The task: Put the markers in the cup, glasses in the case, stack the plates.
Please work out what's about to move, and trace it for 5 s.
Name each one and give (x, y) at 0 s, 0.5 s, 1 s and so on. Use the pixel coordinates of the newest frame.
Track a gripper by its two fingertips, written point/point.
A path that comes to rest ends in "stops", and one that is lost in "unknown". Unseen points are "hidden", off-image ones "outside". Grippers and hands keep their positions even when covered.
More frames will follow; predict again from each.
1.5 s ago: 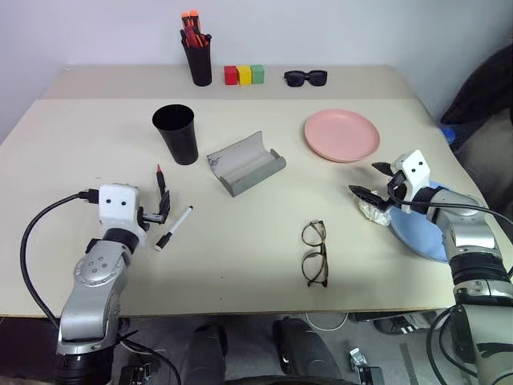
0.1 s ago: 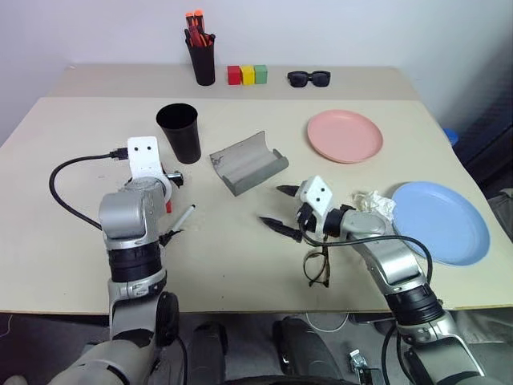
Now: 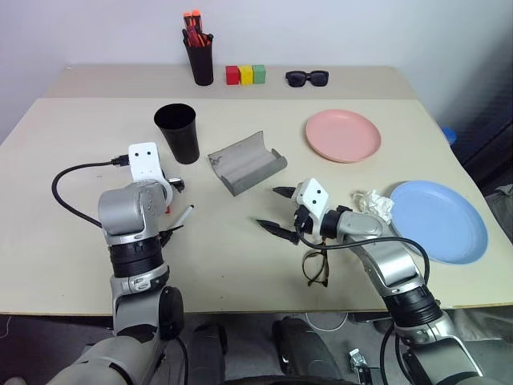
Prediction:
red and black marker: (164, 189) (126, 140) (88, 90) (152, 61) (171, 83) (193, 128) (187, 129) stops
white marker with black cap: (175, 228) (178, 227) (180, 225) (180, 225) (180, 225) (180, 225) (176, 227) (176, 227) (181, 194) (185, 139) hidden
left gripper: (160, 184)/(168, 184) (123, 138)/(131, 138) (85, 92)/(94, 91) (149, 67)/(158, 67) (167, 87)/(176, 86) (156, 93)/(189, 90) (159, 115)/(191, 120) (164, 217)/(182, 224) (174, 191)/(185, 195) (176, 134)/(187, 135) (168, 113)/(185, 113)
right gripper: (256, 220)/(272, 188) (256, 189)/(279, 162) (256, 159)/(285, 136) (243, 165)/(273, 145) (250, 163)/(281, 144) (248, 164)/(280, 145) (263, 179)/(288, 152) (267, 220)/(281, 186) (261, 219)/(275, 185) (253, 205)/(271, 174) (245, 185)/(268, 158)

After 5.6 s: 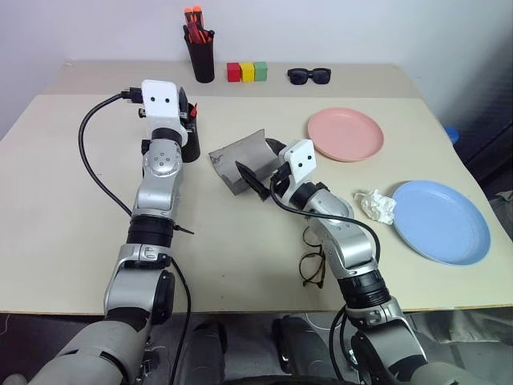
gray glasses case: (248, 162) (249, 162) (250, 162) (256, 169) (260, 183) (258, 199) (258, 198) (257, 198) (256, 198) stops
left gripper: (159, 88)/(182, 87) (197, 124)/(220, 127) (241, 163)/(263, 172) (255, 185)/(269, 194) (255, 202)/(259, 210) (252, 205)/(254, 221) (247, 206)/(252, 223) (242, 218)/(248, 235) (237, 228)/(244, 245) (234, 228)/(241, 244) (231, 228)/(239, 244)
right gripper: (235, 161)/(265, 138) (265, 174)/(290, 147) (298, 190)/(319, 160) (309, 205)/(330, 175) (312, 215)/(332, 185) (319, 222)/(339, 193) (321, 233)/(335, 214) (317, 242)/(325, 232) (317, 249)/(319, 246) (309, 247)/(311, 245) (300, 246)/(302, 243)

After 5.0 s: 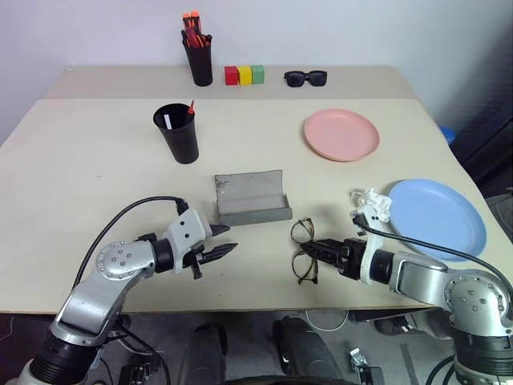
gray glasses case: (252, 198) (250, 199) (248, 199) (251, 200) (250, 201) (256, 200) (255, 201) (258, 207) (257, 217) (256, 218) (252, 220)
tortoiseshell glasses: (305, 251) (304, 240) (291, 194) (245, 193) (252, 209) (259, 209) (257, 210) (259, 214) (257, 217) hidden hidden
left gripper: (231, 228)/(239, 244) (227, 228)/(235, 244) (206, 222)/(215, 236) (190, 218)/(201, 230) (196, 216)/(207, 229) (215, 156)/(219, 158) (244, 150)/(247, 153) (249, 174)/(252, 177) (246, 196)/(249, 199) (252, 199)/(254, 203) (230, 198)/(232, 201)
right gripper: (300, 246)/(302, 243) (304, 236)/(307, 233) (292, 193)/(293, 189) (245, 192)/(246, 185) (249, 213)/(252, 192) (263, 201)/(267, 172) (286, 204)/(301, 180) (294, 207)/(312, 187) (299, 199)/(317, 179) (311, 180)/(329, 160) (339, 157)/(341, 146)

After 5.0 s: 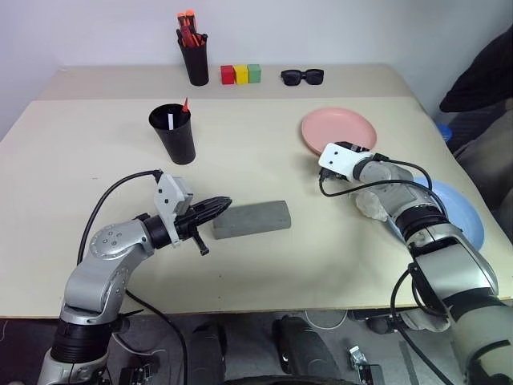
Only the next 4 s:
pink plate: (338, 133) (351, 108) (389, 126) (413, 167) (437, 208) (440, 217) stops
crumpled white tissue: (372, 204) (373, 204) (375, 205) (375, 206) (375, 206) (386, 190) (403, 190) (419, 207) (434, 224)
left gripper: (230, 198)/(232, 201) (237, 194)/(239, 197) (250, 194)/(252, 197) (258, 197)/(260, 200) (267, 199)/(268, 202) (271, 197)/(272, 200) (242, 195)/(244, 198) (193, 195)/(196, 197) (144, 194)/(147, 197)
right gripper: (339, 157)/(341, 146) (350, 149)/(353, 143) (368, 163)/(374, 152) (363, 189)/(374, 171) (357, 216)/(374, 190) (381, 200)/(391, 186) (380, 189)/(391, 175) (359, 187)/(373, 170) (337, 185)/(354, 165)

